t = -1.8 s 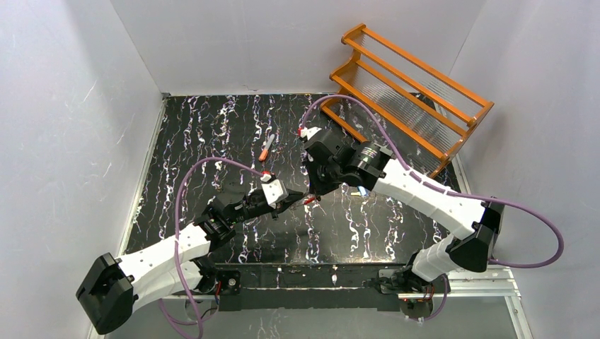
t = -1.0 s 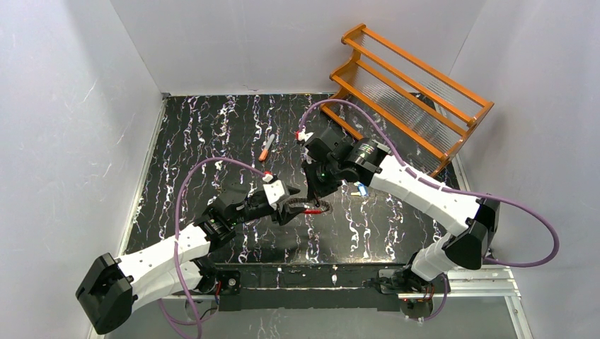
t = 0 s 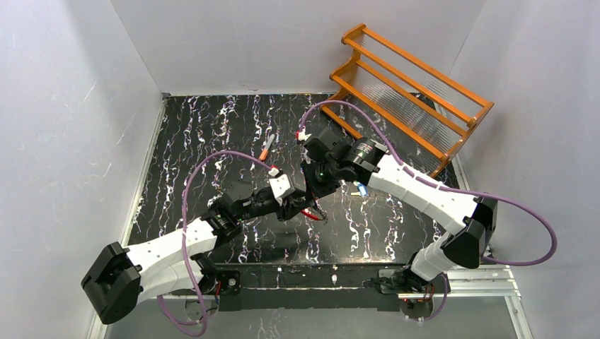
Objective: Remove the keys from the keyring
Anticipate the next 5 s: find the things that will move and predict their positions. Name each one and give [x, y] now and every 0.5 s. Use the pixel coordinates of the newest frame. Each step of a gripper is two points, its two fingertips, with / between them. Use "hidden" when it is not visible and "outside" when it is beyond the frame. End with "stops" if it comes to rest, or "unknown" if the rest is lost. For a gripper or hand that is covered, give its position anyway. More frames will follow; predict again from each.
key with black tag: [315, 203] [319, 201] [322, 199] [322, 199] [322, 200] [321, 200] [320, 199] [323, 197] [327, 198] stops
robot's right gripper: [308, 198]/[308, 198] [310, 196]/[310, 196] [316, 193]/[316, 193] [318, 194]/[318, 194] [316, 194]/[316, 194] [315, 195]/[315, 195] [312, 195]/[312, 195] [316, 193]/[316, 193] [322, 192]/[322, 192] [322, 196]/[322, 196] [321, 197]/[321, 197]

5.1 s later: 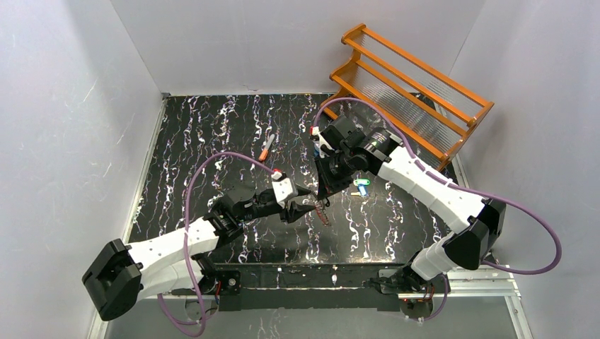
large metal keyring with red grip: [319, 208] [313, 206] [314, 203] [318, 204] [315, 209] [314, 208] [301, 196] [296, 190] [292, 190] [286, 190] [277, 193]
key with black tag: [326, 202] [321, 204] [322, 204] [327, 200] [329, 205] [338, 203] [348, 196] stops
robot's left gripper: [312, 193]/[316, 206] [313, 194]/[317, 205] [314, 197]/[315, 199] [313, 197]/[314, 198] [313, 198]/[314, 199] [312, 195]/[313, 196] [298, 183]/[299, 184] [289, 180]/[291, 181] [286, 183]/[288, 184] [283, 183]/[285, 184] [272, 176]/[275, 176]
robot's right gripper: [320, 197]/[320, 197] [313, 200]/[313, 200] [314, 200]/[314, 200] [321, 196]/[321, 196] [322, 200]/[322, 200] [333, 199]/[333, 199] [349, 190]/[349, 190] [348, 185]/[358, 186] [349, 162]/[373, 162] [343, 179]/[367, 178] [370, 166]/[398, 168]

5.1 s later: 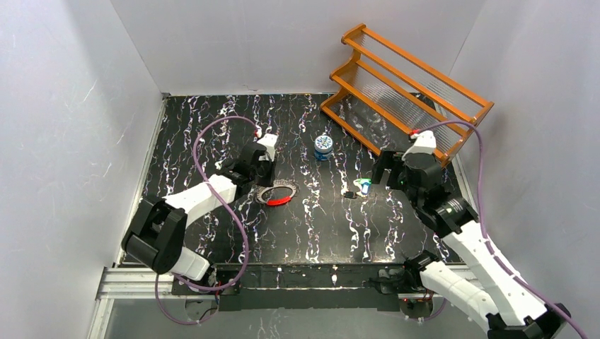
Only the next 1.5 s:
robot's left gripper: [270, 175]/[275, 177] [248, 158]/[275, 165] [199, 165]/[231, 170] [203, 178]/[234, 185]
robot's right gripper: [374, 165]/[403, 168] [405, 165]/[435, 170] [418, 178]/[447, 180] [423, 177]/[449, 186]

